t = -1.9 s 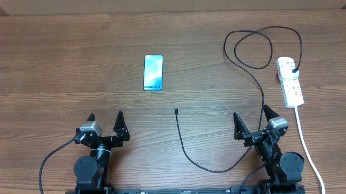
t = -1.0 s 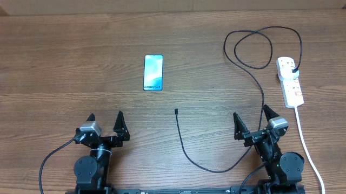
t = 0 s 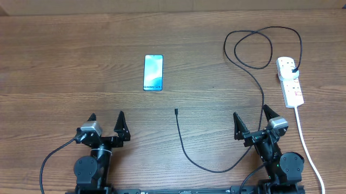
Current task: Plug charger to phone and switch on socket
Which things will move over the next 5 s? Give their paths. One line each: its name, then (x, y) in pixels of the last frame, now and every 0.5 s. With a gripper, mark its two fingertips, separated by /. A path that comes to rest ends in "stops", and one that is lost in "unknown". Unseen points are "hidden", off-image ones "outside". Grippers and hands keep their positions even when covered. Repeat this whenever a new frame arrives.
Galaxy phone with blue screen: (153, 73) (153, 73) (153, 73) (153, 73) (153, 73) (153, 73) (154, 73) (154, 73) (161, 66) (169, 58) (186, 59)
robot's left gripper: (96, 115)/(122, 112) (91, 110)/(121, 112) (88, 67)/(121, 63) (119, 68)/(141, 61) (144, 71)/(168, 71) (142, 72)/(165, 72) (144, 74)/(165, 73) (146, 74)/(163, 73) (139, 60)/(158, 57) (150, 54)/(169, 50) (181, 63)/(199, 61)
robot's right gripper: (236, 113)/(263, 106) (236, 113)/(263, 106) (236, 113)/(263, 106) (236, 113)/(263, 106) (236, 113)/(263, 106) (236, 113)/(263, 106) (236, 113)/(263, 106) (236, 113)/(263, 106) (236, 113)/(263, 105) (238, 112)/(261, 104) (221, 84)/(234, 86)

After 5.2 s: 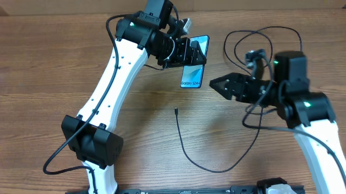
Galaxy phone with blue screen: (195, 61) (197, 63) (197, 61) (200, 45) (199, 39) (202, 39) (169, 49) (151, 58) (154, 66) stops
black charger cable: (260, 88) (260, 88) (260, 88) (260, 88) (260, 88) (260, 88) (260, 88) (260, 88) (260, 88) (262, 81) (262, 81)
robot's left gripper: (187, 64)/(205, 62) (189, 65)/(207, 63) (188, 64)/(209, 62) (199, 38)/(209, 38) (204, 36)/(205, 36) (208, 38)/(208, 38) (164, 46)/(164, 46) (151, 57)/(152, 57) (156, 64)/(156, 63) stops
robot's right gripper: (210, 84)/(222, 86) (189, 75)/(198, 75) (196, 72)/(196, 72) (200, 56)/(200, 56) (197, 52)/(197, 52) (195, 54)/(198, 53) (194, 92)/(209, 93) (180, 122)/(195, 118) (180, 132)/(193, 128) (202, 121)/(218, 120) (203, 111)/(211, 111)

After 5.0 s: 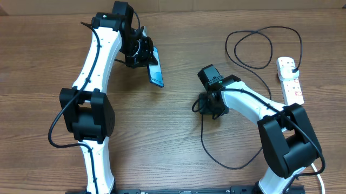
Galaxy phone with blue screen: (155, 67) (155, 66) (155, 66) (159, 59) (169, 43) (177, 37) (185, 39) (187, 40) (186, 41) (185, 40) (181, 39)
black charger cable: (262, 81) (262, 81) (262, 81) (262, 81) (261, 82) (257, 81) (256, 80) (255, 80) stops
robot's left gripper: (157, 63)/(157, 63) (157, 63)/(157, 63) (157, 63)/(157, 62) (160, 58)/(161, 58) (174, 38)/(174, 38) (180, 32)/(179, 32) (192, 36)/(192, 36) (192, 38)/(192, 38) (192, 38)/(192, 38) (191, 38)/(191, 38) (188, 36)/(188, 36)
robot's right gripper: (203, 111)/(211, 111) (203, 106)/(210, 107) (206, 105)/(208, 105) (207, 106)/(207, 106) (197, 94)/(197, 94) (183, 93)/(183, 93) (183, 89)/(183, 89) (183, 84)/(183, 84) stops

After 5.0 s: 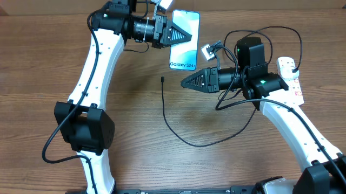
Galaxy phone with blue screen: (184, 40) (134, 31) (113, 36) (111, 38) stops
robot's left gripper: (189, 37)/(189, 37) (136, 27)/(136, 27) (114, 33)/(114, 32) (113, 34)/(113, 34) stops
robot's right gripper: (182, 83)/(182, 83) (182, 87)/(191, 89) (164, 79)/(177, 77) (164, 95)/(175, 93) (166, 96)/(174, 95) (180, 98)/(192, 96) (160, 95)/(171, 93) (178, 104)/(191, 100) (182, 88)/(190, 88) (182, 89)/(185, 89) (185, 87)/(187, 87)

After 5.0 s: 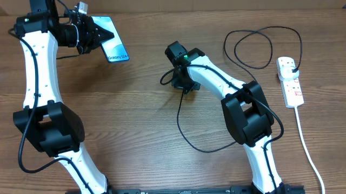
Galaxy phone with blue screen: (111, 39) (111, 39) (111, 36) (107, 31) (121, 28) (141, 27) (150, 26) stops
robot's left gripper: (113, 36)/(114, 36) (113, 36)/(114, 36) (114, 36)/(114, 35) (110, 26)/(111, 26) (121, 22)/(121, 22) (151, 21)/(151, 21) (155, 21)/(155, 21) (157, 22)/(157, 22) stops
robot's right gripper: (185, 86)/(187, 87) (184, 85)/(190, 86) (186, 85)/(186, 85) (183, 85)/(183, 85) (162, 81)/(162, 81) (156, 77)/(156, 77) (158, 72)/(158, 72) (158, 66)/(158, 66) stops

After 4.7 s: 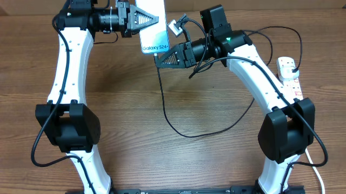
Galaxy phone with blue screen: (152, 24) (152, 24) (151, 24) (149, 23) (138, 30) (131, 36) (131, 36) (132, 36) (134, 37) stops
black charger cable: (250, 74) (250, 74) (250, 74) (250, 74) (254, 77) (258, 79) (260, 80) stops
robot's left gripper: (158, 20)/(158, 19) (158, 20)/(158, 19) (157, 20)/(157, 20) (153, 20)/(153, 20) (137, 28)/(137, 28) (132, 34)/(132, 33) (131, 34)/(132, 34) (131, 34)/(131, 34) (135, 35)/(135, 35) stops
robot's right gripper: (158, 64)/(158, 64) (159, 63)/(159, 63) (163, 60)/(163, 60) (160, 61)/(160, 61) (174, 72)/(174, 72) (209, 92)/(209, 92) (210, 97)/(215, 97) (207, 103)/(214, 103) (203, 99)/(208, 100) (202, 102)/(205, 102) (204, 102)/(206, 102)

